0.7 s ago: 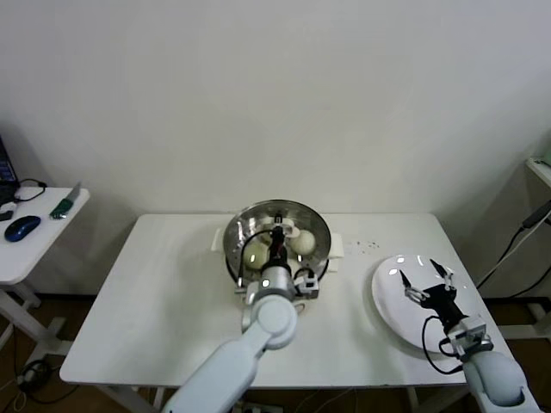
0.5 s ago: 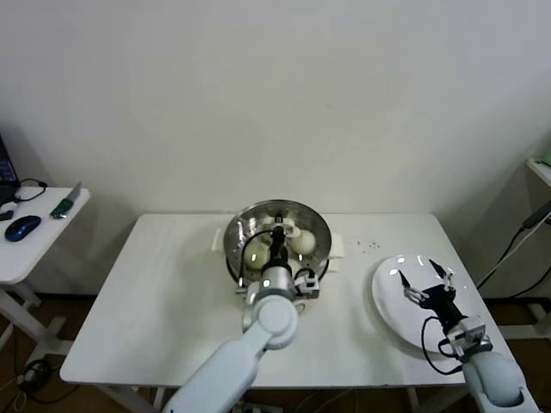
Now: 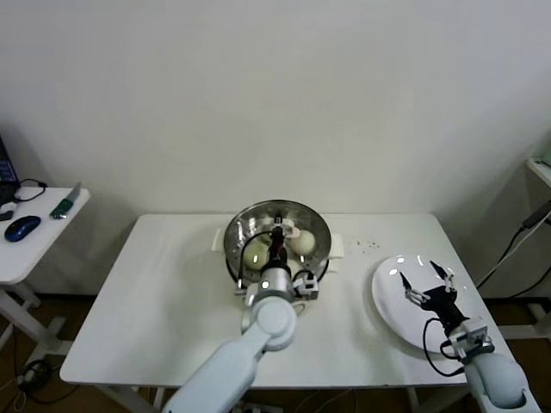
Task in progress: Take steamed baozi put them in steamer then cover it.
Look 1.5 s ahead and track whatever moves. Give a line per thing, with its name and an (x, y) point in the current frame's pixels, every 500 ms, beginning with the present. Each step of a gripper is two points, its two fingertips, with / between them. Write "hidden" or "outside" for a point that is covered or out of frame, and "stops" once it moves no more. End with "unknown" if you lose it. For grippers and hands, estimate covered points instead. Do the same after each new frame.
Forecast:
robot's left gripper: (279, 211)/(279, 213) (277, 206)/(277, 221) (266, 206)/(270, 231) (207, 204)/(226, 229)

